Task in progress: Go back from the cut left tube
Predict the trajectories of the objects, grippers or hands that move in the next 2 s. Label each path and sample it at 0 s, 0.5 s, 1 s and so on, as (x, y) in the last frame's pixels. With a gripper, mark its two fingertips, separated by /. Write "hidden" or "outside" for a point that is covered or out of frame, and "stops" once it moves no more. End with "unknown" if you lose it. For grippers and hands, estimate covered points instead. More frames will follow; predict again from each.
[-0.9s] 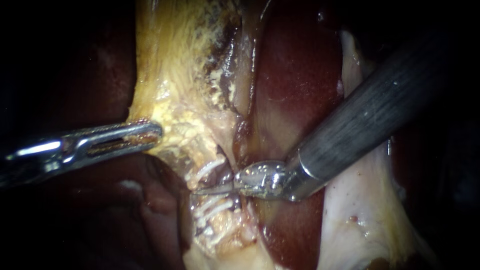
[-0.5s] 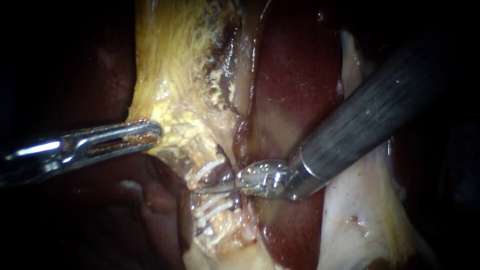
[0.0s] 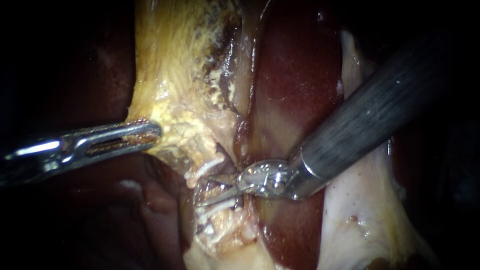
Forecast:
yellow gallbladder: (186, 81) (188, 80) (190, 79) (197, 78) (216, 73)
left gripper: (160, 129)/(158, 139) (163, 127)/(161, 137) (166, 125)/(164, 136) (176, 120)/(174, 132) (204, 110)/(203, 121)
right gripper: (207, 178)/(199, 205) (235, 161)/(232, 194) (263, 145)/(265, 182) (285, 131)/(292, 173) (285, 132)/(291, 174)

